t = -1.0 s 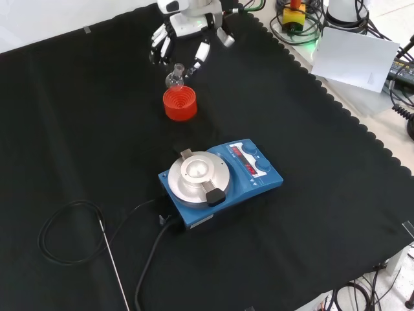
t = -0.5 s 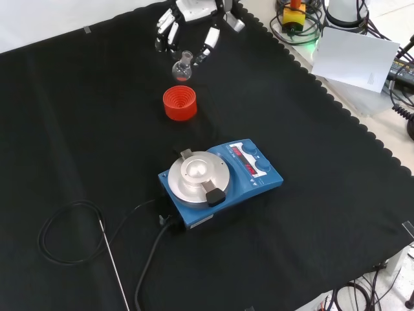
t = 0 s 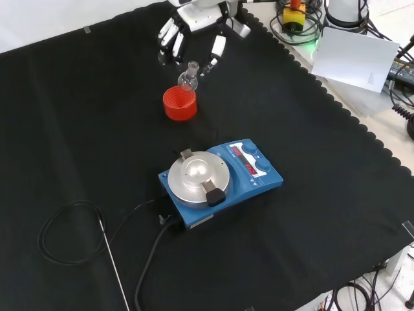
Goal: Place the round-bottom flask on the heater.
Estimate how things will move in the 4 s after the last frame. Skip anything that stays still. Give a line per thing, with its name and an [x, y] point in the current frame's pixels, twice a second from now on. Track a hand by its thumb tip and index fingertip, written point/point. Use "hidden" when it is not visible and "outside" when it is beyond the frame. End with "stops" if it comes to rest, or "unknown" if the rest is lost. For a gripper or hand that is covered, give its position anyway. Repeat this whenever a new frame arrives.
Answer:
clear glass round-bottom flask: [189, 78] [190, 102] [197, 128] [203, 142] [205, 155] [203, 162] [200, 163] stops
white five-fingered robot hand: [201, 75]/[182, 68] [203, 98]/[184, 92] [210, 122]/[190, 119] [217, 137]/[197, 134] [220, 148]/[199, 148] [219, 155]/[197, 156] [215, 154]/[193, 157] [214, 152]/[182, 155] [213, 150]/[173, 154]

